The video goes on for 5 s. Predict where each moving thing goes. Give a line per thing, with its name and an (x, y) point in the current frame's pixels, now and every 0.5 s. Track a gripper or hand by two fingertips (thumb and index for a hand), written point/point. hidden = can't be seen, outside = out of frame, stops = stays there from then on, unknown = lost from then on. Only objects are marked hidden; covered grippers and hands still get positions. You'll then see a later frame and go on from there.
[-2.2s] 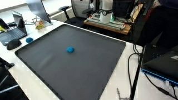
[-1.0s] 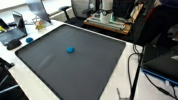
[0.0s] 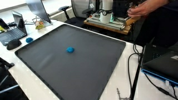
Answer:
wooden roller: (133, 18) (131, 16) (131, 14) (129, 13) (116, 15) (101, 16) (90, 16) (84, 21) (73, 30) (69, 39) (69, 42)
hand on the left: (133, 8)/(128, 11) (132, 6)/(127, 9) (132, 4)/(126, 6) (131, 2)/(126, 4) outside outside outside outside outside outside outside
gripper: outside outside outside outside outside outside outside (79, 4)/(85, 4) (67, 15)/(71, 16) (64, 24)/(66, 27) (63, 28)/(65, 31)

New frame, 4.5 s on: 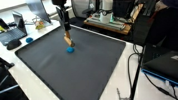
wooden roller: (69, 39) (69, 42) (70, 44) (69, 44) (69, 45) (69, 46) (69, 46) (70, 47) stops
gripper: (64, 25)/(66, 27) (63, 28)/(65, 31) (64, 30)/(66, 33) (63, 30)/(65, 32) (64, 31)/(65, 34) (63, 33)/(64, 36) (64, 33)/(65, 36) stops

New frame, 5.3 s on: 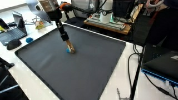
wooden roller: (71, 47) (70, 48) (68, 48) (65, 50) (63, 51) (62, 50) (63, 43) (66, 37) (66, 39) (66, 45) (67, 47)
gripper: (64, 34)/(65, 37) (63, 34)/(64, 37) (62, 35)/(62, 38) (59, 35)/(60, 39) (57, 38)/(57, 41) (55, 37)/(56, 40) (57, 28)/(60, 30) (57, 24)/(63, 25) (58, 27)/(64, 27) (58, 35)/(64, 34) (59, 37)/(65, 36)

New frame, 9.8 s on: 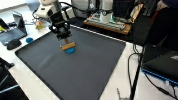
wooden roller: (68, 45) (69, 46) (70, 47) (70, 46) (70, 44) (70, 43) (72, 36) (68, 36) (65, 39) (64, 42) (66, 44)
gripper: (61, 36)/(67, 35) (62, 37)/(67, 35) (63, 38)/(68, 36) (68, 42)/(73, 39) (69, 44)/(75, 41) (61, 32)/(68, 31) (66, 23)/(72, 22) (59, 21)/(65, 22) (57, 23)/(61, 25) (57, 27)/(61, 29) (57, 28)/(61, 31)

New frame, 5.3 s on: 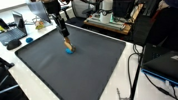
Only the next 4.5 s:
wooden roller: (69, 45) (64, 47) (66, 48) (68, 48) (69, 48) (69, 48) (70, 48) (71, 48) stops
gripper: (62, 31)/(64, 33) (59, 32)/(59, 35) (61, 33)/(61, 37) (63, 34)/(63, 38) (63, 35)/(63, 38) (63, 35)/(64, 38) (63, 35)/(64, 39) (63, 35)/(65, 39) (64, 36)/(66, 39) (63, 36)/(64, 39)

